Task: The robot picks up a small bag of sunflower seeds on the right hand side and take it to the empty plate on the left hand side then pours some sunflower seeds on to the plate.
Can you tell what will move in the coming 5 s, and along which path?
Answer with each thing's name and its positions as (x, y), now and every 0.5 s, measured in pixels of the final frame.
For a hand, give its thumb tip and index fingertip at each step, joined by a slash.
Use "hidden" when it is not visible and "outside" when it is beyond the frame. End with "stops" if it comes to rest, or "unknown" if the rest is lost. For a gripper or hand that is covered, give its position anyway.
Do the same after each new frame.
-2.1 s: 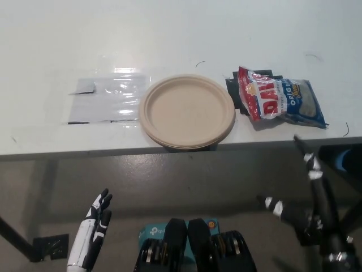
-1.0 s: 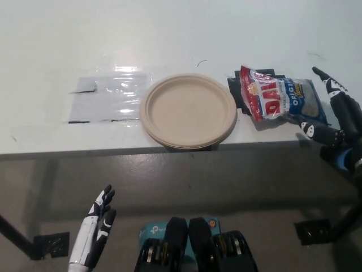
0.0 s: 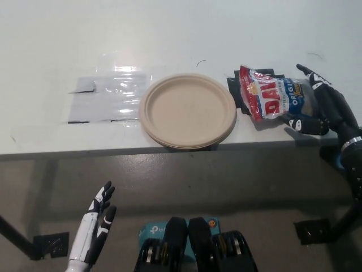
red and blue sunflower seed bag: (281, 97) (281, 97) (280, 97) (278, 92) (281, 86) (275, 84) (266, 73) (257, 69) (244, 71) (235, 83) (232, 85)
left robot hand: (113, 207)/(110, 181) (110, 205)/(107, 179) (107, 204)/(104, 178) (104, 202)/(102, 176) (100, 199)/(98, 172) stops
right robot hand: (282, 118)/(298, 65) (286, 123)/(293, 74) (283, 117)/(290, 77) (282, 108)/(286, 74) (282, 98)/(285, 68) (275, 96)/(277, 67) (267, 87)/(269, 57) (260, 82)/(257, 53) (249, 83)/(243, 57) (242, 94)/(234, 70) (240, 95)/(230, 74)

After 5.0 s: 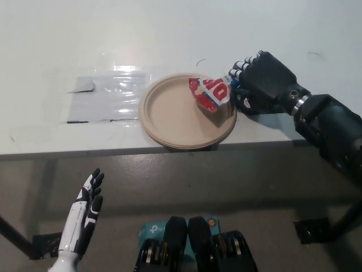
red and blue sunflower seed bag: (232, 85) (231, 81) (227, 73) (223, 71) (222, 72) (226, 69) (237, 66) (260, 65) (286, 64) (281, 81) (265, 91)
right robot hand: (240, 95)/(230, 74) (242, 89)/(230, 68) (240, 81)/(226, 61) (235, 78)/(219, 62) (233, 78)/(216, 67) (236, 76)/(222, 62) (243, 77)/(236, 54) (258, 78)/(262, 50) (279, 76)/(290, 49) (277, 93)/(282, 64) (262, 110)/(261, 68)

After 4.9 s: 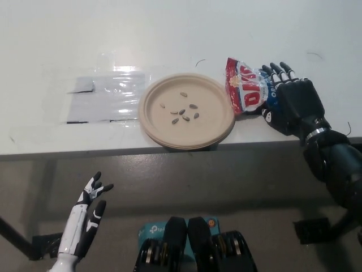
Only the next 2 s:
red and blue sunflower seed bag: (266, 91) (258, 88) (252, 82) stops
right robot hand: (264, 109)/(263, 67) (252, 112)/(255, 71) (244, 136)/(250, 88) (247, 139)/(265, 73) (252, 186)/(298, 114)

